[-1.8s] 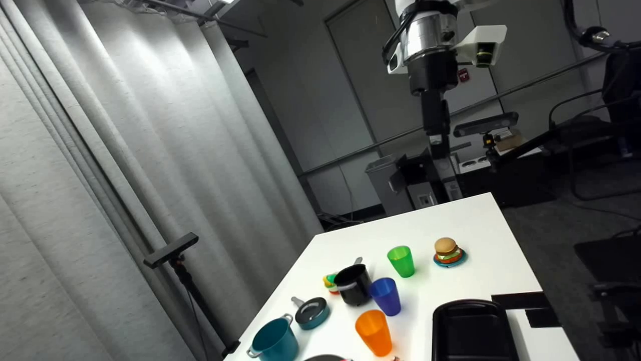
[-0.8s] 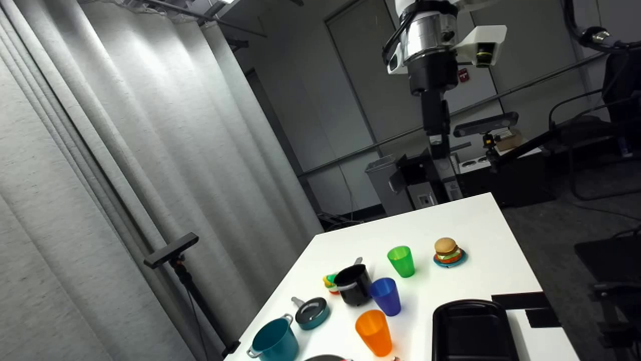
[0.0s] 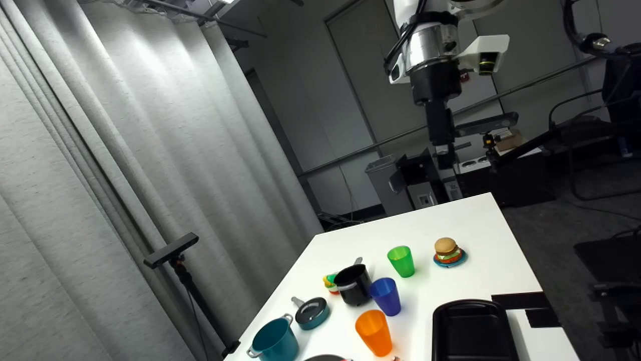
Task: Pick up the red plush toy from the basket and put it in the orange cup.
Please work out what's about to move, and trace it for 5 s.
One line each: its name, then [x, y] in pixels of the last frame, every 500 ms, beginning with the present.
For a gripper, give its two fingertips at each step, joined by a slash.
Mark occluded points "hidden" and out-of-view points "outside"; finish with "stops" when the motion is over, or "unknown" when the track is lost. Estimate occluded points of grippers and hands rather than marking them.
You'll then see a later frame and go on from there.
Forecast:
gripper: [450, 163]/[446, 169] [469, 183]/[469, 191] [496, 205]/[509, 219] [501, 231]/[528, 248] [499, 271]/[544, 293] [499, 292]/[553, 316] [499, 292]/[554, 317] [497, 290]/[551, 315] [444, 273]/[494, 294] [395, 287]/[442, 313] [378, 317]/[423, 347]

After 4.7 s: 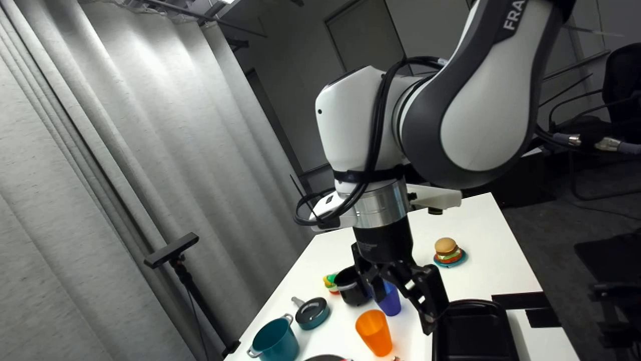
gripper: [382, 298]/[427, 326] [384, 339]/outside outside outside outside outside outside outside outside outside outside

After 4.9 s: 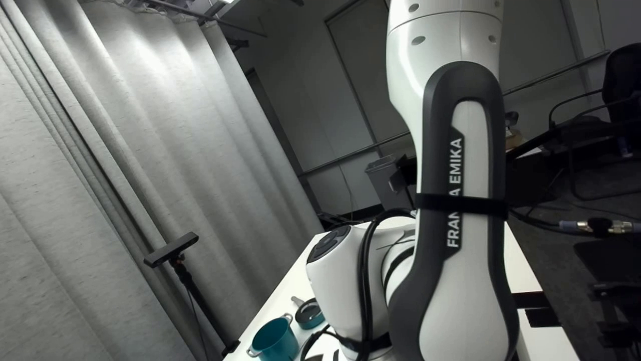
red plush toy: hidden hidden hidden hidden hidden [385, 352] [377, 316] [374, 299] [364, 297] stops
gripper: outside outside outside outside outside [385, 351]/[390, 355] [378, 314]/[382, 317] [377, 296]/[380, 299] [365, 298]/[368, 301] [363, 298]/[365, 301] [367, 302]/[369, 305]

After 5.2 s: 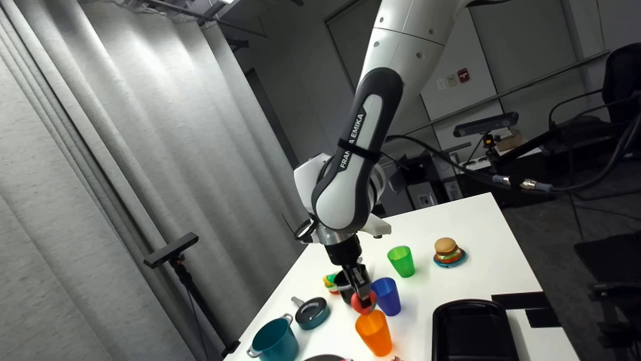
red plush toy: [364, 301] [362, 301] [364, 301] [367, 313] [371, 324] stops
gripper: [366, 302]/[368, 304] [365, 301]/[367, 304] [364, 299]/[369, 306] [359, 291]/[371, 308] [357, 289]/[370, 308] [359, 290]/[371, 309] [377, 305]/[391, 328] [392, 304]/[406, 329] [409, 299]/[425, 326] [419, 295]/[438, 323] [420, 296]/[439, 323]

